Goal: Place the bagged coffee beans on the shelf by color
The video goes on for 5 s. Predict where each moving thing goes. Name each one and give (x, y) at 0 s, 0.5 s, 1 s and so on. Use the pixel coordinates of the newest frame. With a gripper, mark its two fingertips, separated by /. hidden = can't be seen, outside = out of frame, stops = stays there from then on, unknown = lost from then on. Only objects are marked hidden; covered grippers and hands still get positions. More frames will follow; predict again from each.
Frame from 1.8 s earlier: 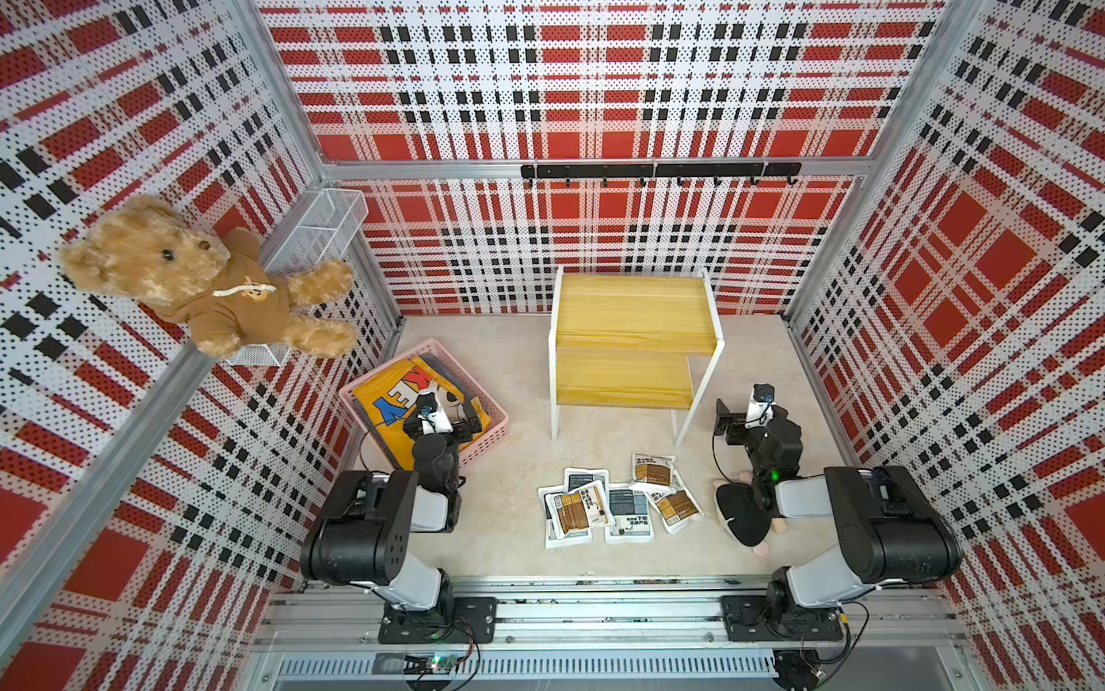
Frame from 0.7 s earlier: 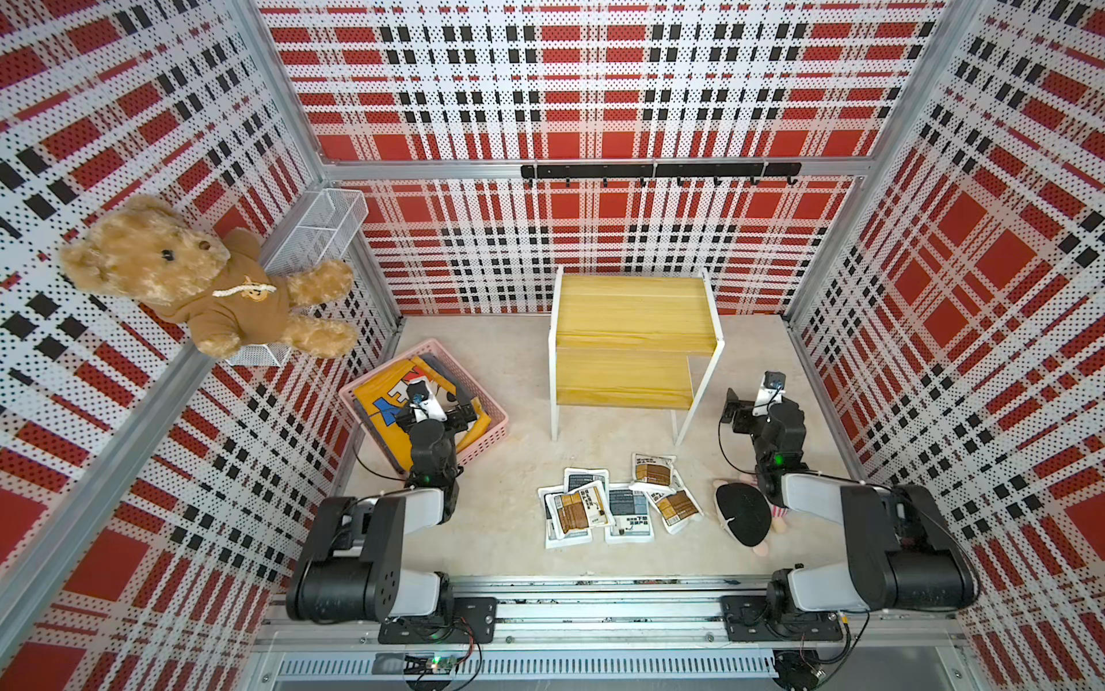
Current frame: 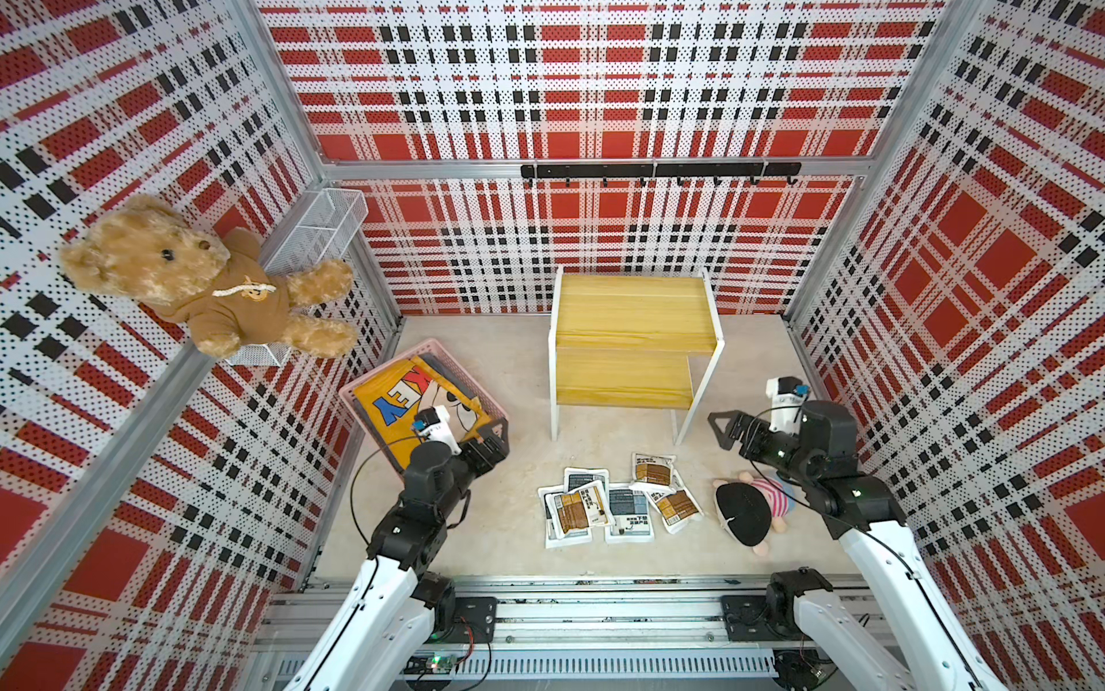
robot's left gripper: (475, 440)/(506, 421) (526, 484)/(560, 475) (535, 474)/(574, 471) (536, 469)/(573, 466) (542, 481)/(577, 478) (537, 480)/(570, 475) (539, 499)/(560, 491) (541, 518)/(563, 509) (548, 515)/(563, 510) stops
robot's right gripper: (709, 417)/(745, 429) (649, 514)/(684, 522) (610, 521)/(647, 526) (580, 537)/(617, 538) (572, 538)/(609, 537) (562, 514)/(599, 513) (576, 509)/(612, 507) (573, 523)/(596, 523) (572, 523)/(592, 523) (576, 509)/(591, 509) (582, 510)/(587, 510)

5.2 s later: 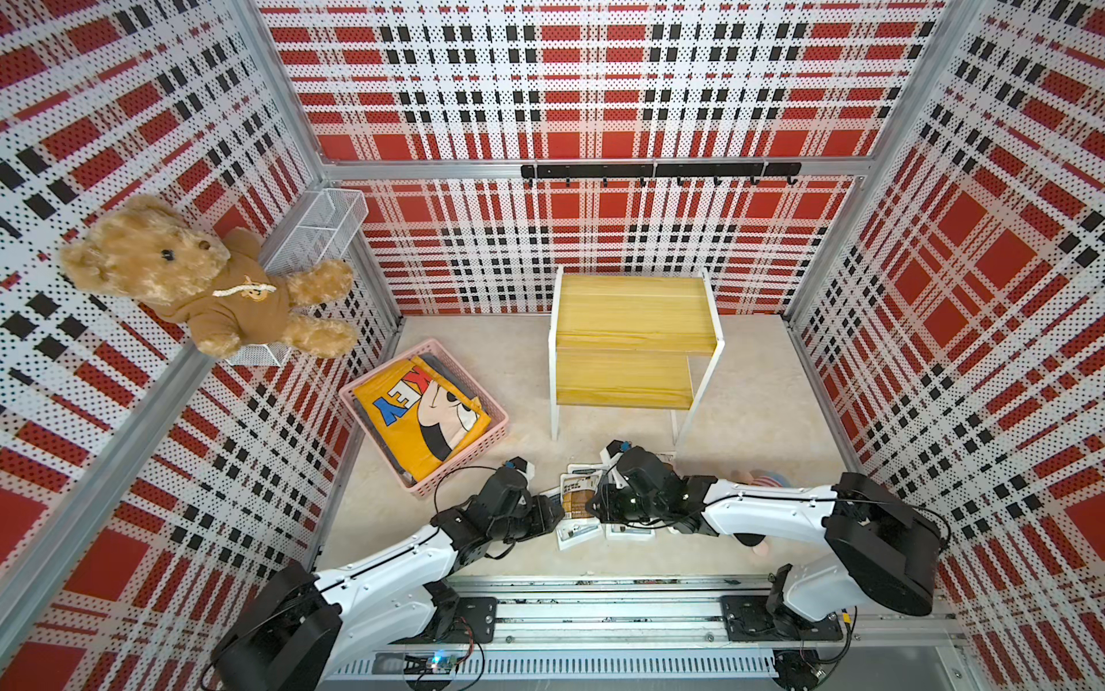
orange-labeled coffee bag: (582, 494) (597, 479) (603, 373) (607, 311) (596, 311) stops
robot's left gripper: (550, 518)/(564, 514) (530, 488)/(551, 476) (525, 448)/(544, 441) (526, 432)/(547, 429) (525, 437)/(547, 434) (517, 439)/(541, 436) (516, 439)/(540, 436) (516, 439)/(540, 436) (543, 453)/(567, 453) (609, 500)/(638, 504) (609, 490)/(637, 489)
robot's right gripper: (586, 509)/(589, 509) (607, 487)/(610, 487) (617, 376)/(621, 376) (613, 323)/(617, 323) (603, 321)/(608, 321) (594, 318)/(605, 319) (591, 315)/(612, 317) (600, 319)/(625, 321) (656, 354)/(683, 353) (684, 488)/(712, 492) (678, 492)/(695, 501)

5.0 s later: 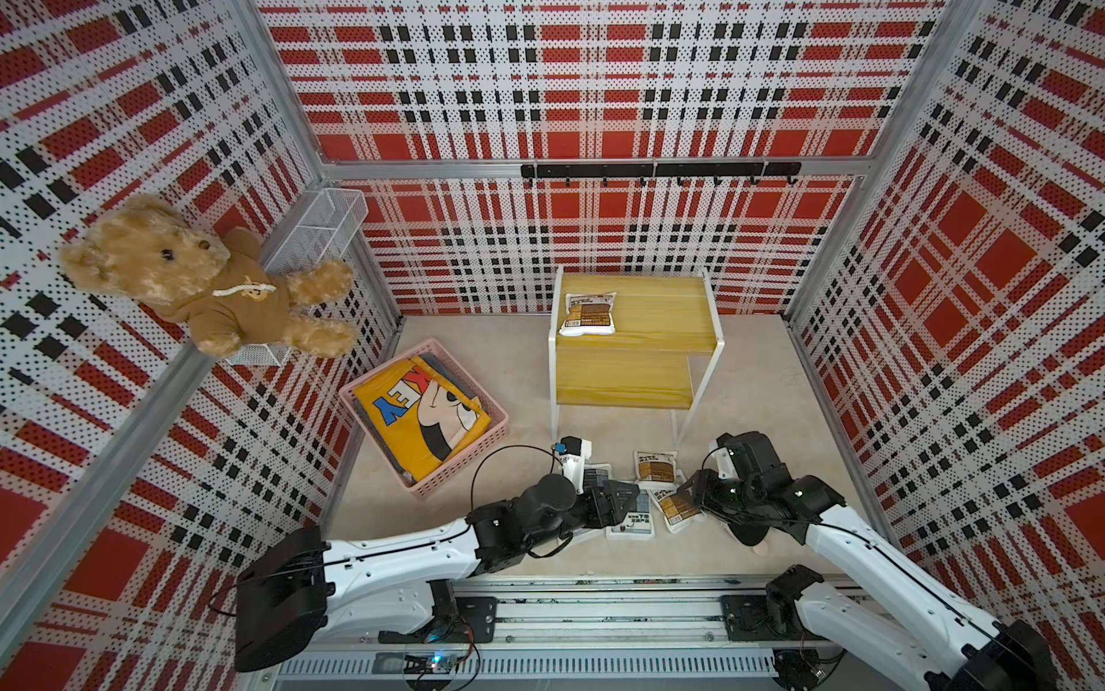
orange-labeled coffee bag: (654, 472) (654, 472) (654, 472) (665, 465) (669, 462) (661, 454) (644, 450) (631, 426) (637, 367) (647, 313) (651, 316)
robot's left gripper: (609, 490)/(637, 489) (600, 488)/(627, 485) (601, 491)/(629, 488) (598, 487)/(625, 483) (596, 485)/(623, 481) (602, 486)/(629, 482) (590, 465)/(609, 460) (566, 454)/(585, 449) (570, 434)/(589, 431) (565, 399)/(585, 396) (560, 400)/(581, 397)
robot's right gripper: (678, 492)/(695, 501) (675, 488)/(687, 495) (670, 486)/(683, 493) (670, 484)/(675, 487) (676, 483)/(677, 484) (675, 475)/(677, 475) (659, 481)/(660, 482) (649, 463)/(651, 463) (656, 411)/(657, 411) (659, 348)/(661, 348) (667, 347)/(669, 347)

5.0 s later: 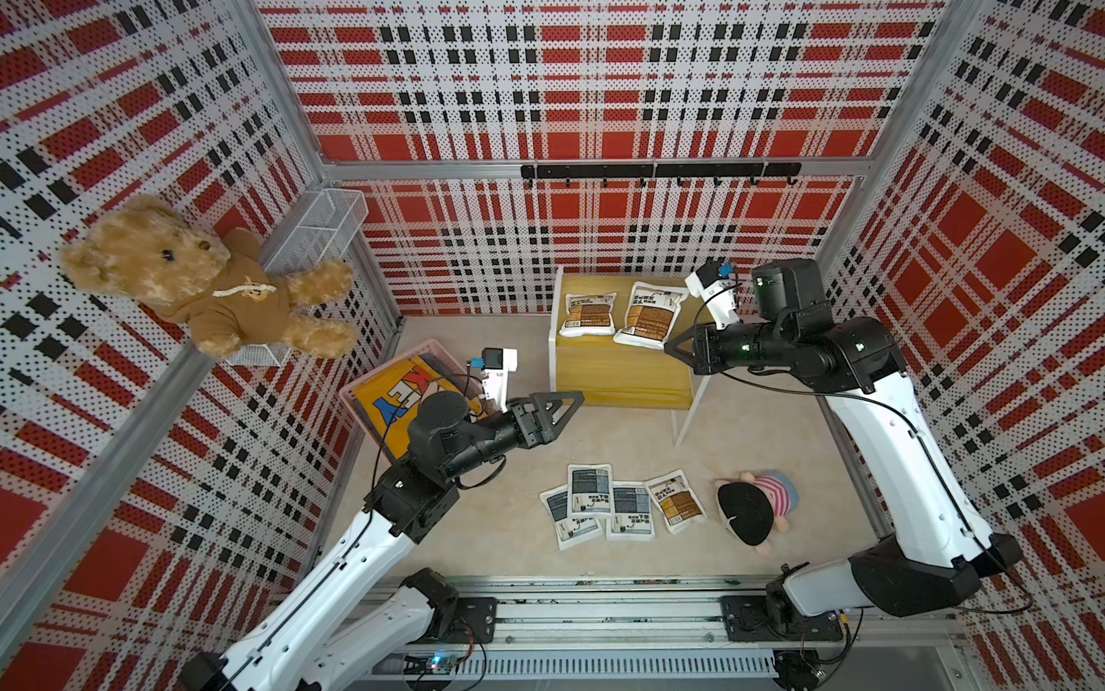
robot's left gripper: (560, 400)/(581, 397) (555, 402)/(576, 399) (553, 405)/(574, 401) (549, 404)/(570, 400) (548, 405)/(569, 401) (546, 406)/(567, 402) (540, 409)/(561, 405) (536, 413)/(557, 407) (535, 414)/(556, 409) (588, 469)/(613, 478) (616, 506)/(648, 513)
robot's right gripper: (667, 347)/(669, 347) (668, 348)/(670, 348) (662, 347)/(664, 347) (657, 340)/(668, 338) (649, 335)/(681, 332) (640, 325)/(678, 327) (633, 319)/(670, 321) (630, 307)/(666, 309) (646, 288)/(688, 291) (689, 402)/(729, 394) (688, 478)/(725, 475)

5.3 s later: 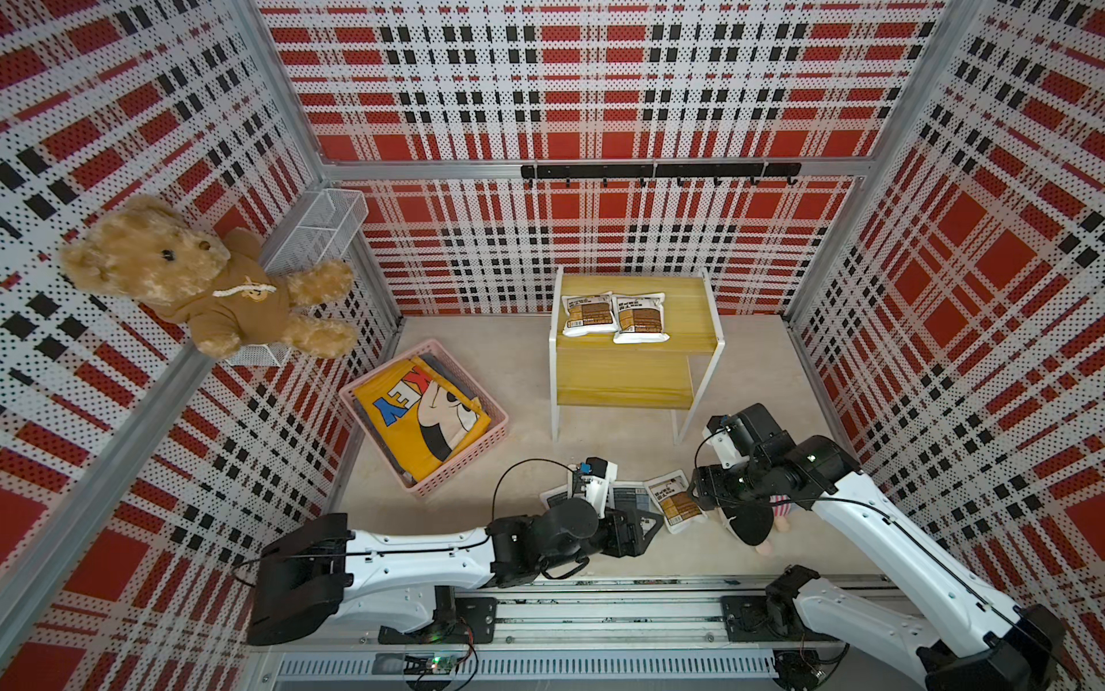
orange-labeled coffee bag: (675, 504) (676, 504) (677, 503) (677, 503) (677, 503) (677, 503) (679, 493) (670, 461) (658, 405) (658, 324) (665, 302)
robot's left gripper: (630, 516)/(662, 520) (654, 527)/(681, 524) (664, 534)/(688, 528) (663, 525)/(689, 520) (659, 525)/(682, 520) (668, 520)/(674, 518) (672, 515)/(674, 515) (680, 508)/(683, 508) (649, 420)/(652, 420) (645, 335)/(649, 335) (662, 317)/(666, 317)
robot's right gripper: (688, 495)/(722, 491) (680, 491)/(705, 489) (683, 485)/(704, 485) (681, 487)/(701, 486) (680, 494)/(699, 494) (677, 493)/(695, 493) (671, 477)/(710, 477) (683, 439)/(718, 438) (696, 414)/(718, 409) (699, 372)/(722, 367) (700, 359)/(725, 358)

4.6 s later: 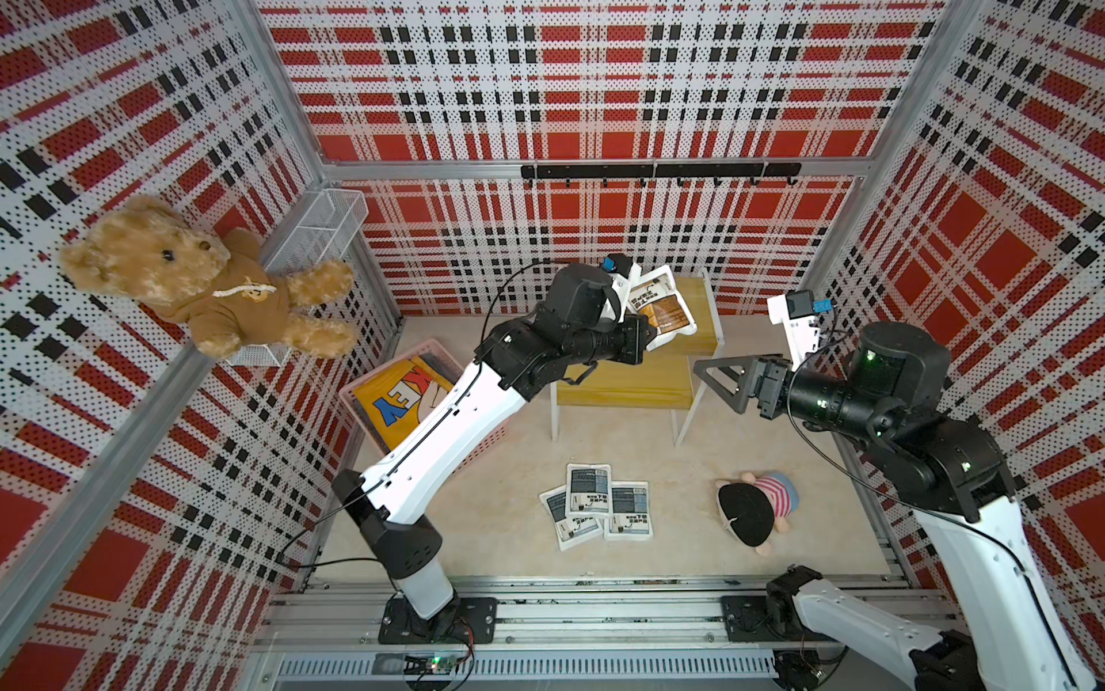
orange-labeled coffee bag: (658, 307) (666, 301) (675, 299) (678, 300) (679, 301) (674, 306) (678, 307) (677, 307) (675, 307) (678, 305) (694, 292)
robot's left gripper: (652, 332)/(655, 332) (662, 321)/(666, 321) (669, 320)/(673, 321) (672, 324)/(675, 325) (672, 320)/(676, 320) (665, 328)/(669, 329) (669, 331)/(672, 332) (669, 331)/(672, 332) (668, 332)/(671, 332) (667, 328)/(672, 329) (597, 305)/(620, 305)
robot's right gripper: (697, 366)/(720, 363) (705, 355)/(729, 356) (712, 342)/(732, 348) (709, 345)/(729, 351) (711, 345)/(732, 352) (707, 321)/(721, 329) (702, 314)/(713, 321) (703, 317)/(709, 322) (702, 321)/(706, 325) (707, 322)/(707, 322) (725, 306)/(726, 307)

